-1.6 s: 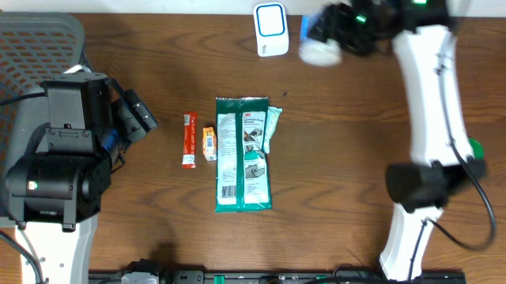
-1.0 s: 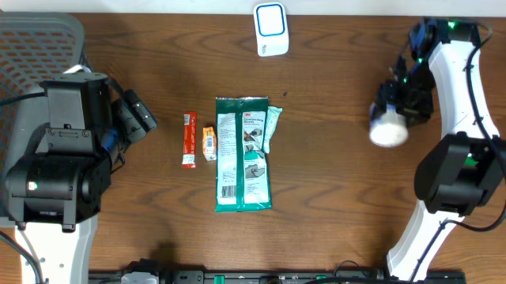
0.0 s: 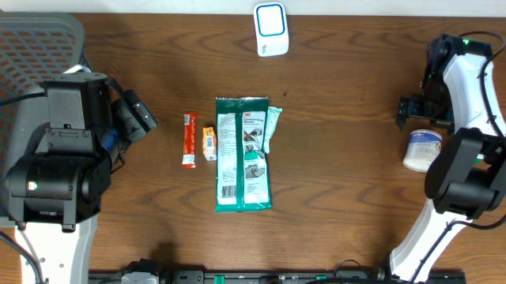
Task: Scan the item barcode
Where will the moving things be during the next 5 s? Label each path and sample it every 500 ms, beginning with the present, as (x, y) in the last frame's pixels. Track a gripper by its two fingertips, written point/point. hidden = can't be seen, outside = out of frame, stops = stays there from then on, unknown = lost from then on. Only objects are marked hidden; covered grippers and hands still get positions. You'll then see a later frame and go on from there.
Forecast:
large green 3M package: (243, 154) (243, 154) (243, 154) (242, 154) (241, 156) (240, 158) (227, 117) (214, 76) (202, 43) (199, 50) (190, 54)
robot's right gripper: (403, 131)/(444, 138) (364, 119)/(365, 119) (251, 144)/(278, 138) (242, 166)/(266, 160) (239, 167)/(256, 169) (249, 176)/(249, 176) (263, 125)/(263, 125) (278, 67)/(278, 67) (261, 75)/(261, 75) (243, 71)/(243, 71) (221, 57)/(221, 57)

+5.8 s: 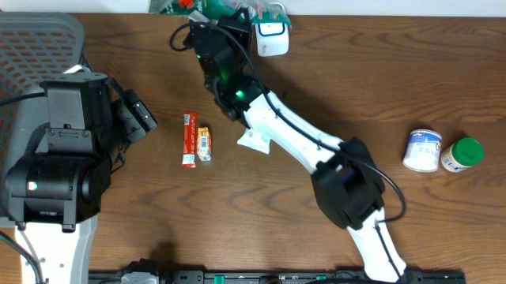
large green 3M package: (220, 8) (227, 19) (235, 30) (237, 29) (239, 29) hidden (373, 94) (378, 125) stops
robot's right gripper: (247, 12)/(247, 12) (252, 20)/(252, 20) (252, 34)/(252, 34) (258, 38)/(258, 38) (262, 23)/(262, 23) (356, 50)/(356, 50) (375, 119)/(375, 119) (368, 126)/(404, 136) (332, 118)/(368, 121) (264, 147)/(296, 141) (239, 171)/(270, 162)

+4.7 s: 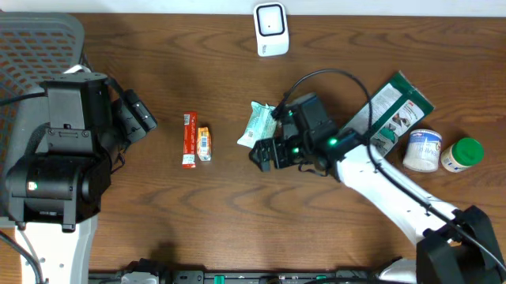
mint green wipes packet: (260, 128) (260, 128) (260, 128) (260, 128) (260, 128) (261, 130) (266, 140) (269, 149) stops
robot's right gripper: (250, 157)/(281, 150) (240, 170)/(270, 163) (252, 116)/(252, 116) (265, 141)/(265, 141) (254, 122)/(254, 122) (251, 121)/(251, 121) (257, 139)/(257, 139) (258, 142)/(260, 141) (266, 127)/(289, 124) (265, 128)/(288, 127) (266, 145)/(290, 144)

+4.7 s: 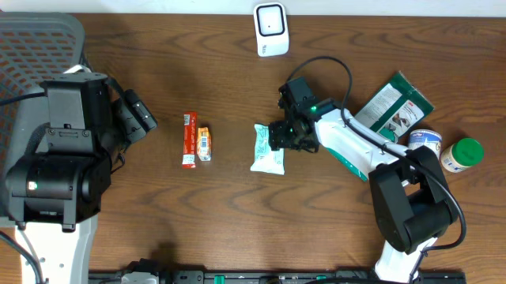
robot's left gripper: (96, 129)/(136, 104) (96, 129)/(136, 104) (96, 129)/(136, 104) (96, 129)/(136, 104) (96, 129)/(136, 104) (95, 129)/(136, 104) (95, 129)/(136, 104) (178, 113)/(180, 113) (243, 137)/(245, 137) (255, 154)/(256, 154) (255, 155)/(256, 154)
robot's right gripper: (270, 143)/(293, 142) (265, 145)/(290, 144) (265, 145)/(290, 144) (265, 146)/(290, 145) (265, 146)/(291, 145) (264, 146)/(290, 145) (272, 141)/(299, 142) (271, 140)/(295, 142) (274, 140)/(296, 143) (263, 144)/(279, 147) (269, 148)/(275, 150)

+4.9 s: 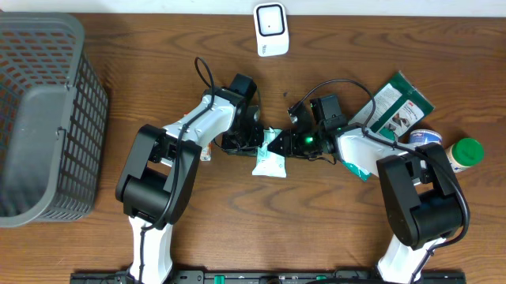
mint green wipes packet: (270, 152) (269, 152) (282, 144) (305, 122) (306, 101) (304, 25) hidden hidden (262, 15) hidden (353, 62)
robot's left gripper: (255, 155)/(256, 154) (255, 153)/(256, 153) (229, 98)/(233, 97) (151, 89)/(184, 72) stops
robot's right gripper: (269, 148)/(276, 149) (270, 150)/(271, 150) (289, 141)/(289, 141) (308, 121)/(308, 121) (312, 106)/(312, 106) (310, 2)/(310, 2) outside (264, 8)/(264, 8) (265, 18)/(265, 18) (274, 7)/(274, 7) (340, 31)/(341, 30)

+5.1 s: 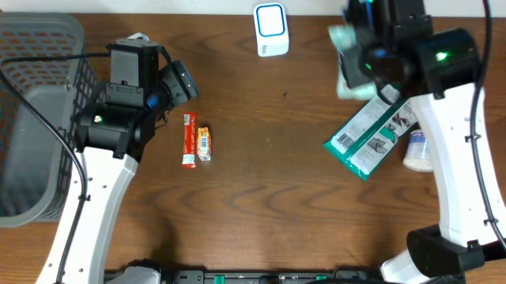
mint green wipes packet: (353, 62) (373, 133) (399, 158) (388, 158) stops
small orange box: (204, 144) (204, 144) (204, 144) (204, 144) (204, 144) hidden hidden hidden (221, 141) hidden (221, 141)
robot's left gripper: (149, 90)/(183, 74) (150, 90)/(183, 74) (149, 90)/(183, 74) (150, 83)/(183, 66) (162, 118)/(166, 116) (191, 146)/(192, 145) (215, 141)/(217, 140) (149, 135)/(156, 130) (142, 138)/(149, 133) (142, 139)/(149, 133) (138, 141)/(153, 130)
robot's right gripper: (355, 63)/(355, 63) (375, 127)/(375, 127) (368, 146)/(406, 152) (360, 116)/(397, 125) (287, 124)/(318, 121) (273, 127)/(305, 123) (274, 128)/(302, 124) (216, 138)/(217, 137) (218, 158)/(218, 158) (215, 144)/(224, 136) (229, 154)/(237, 144)

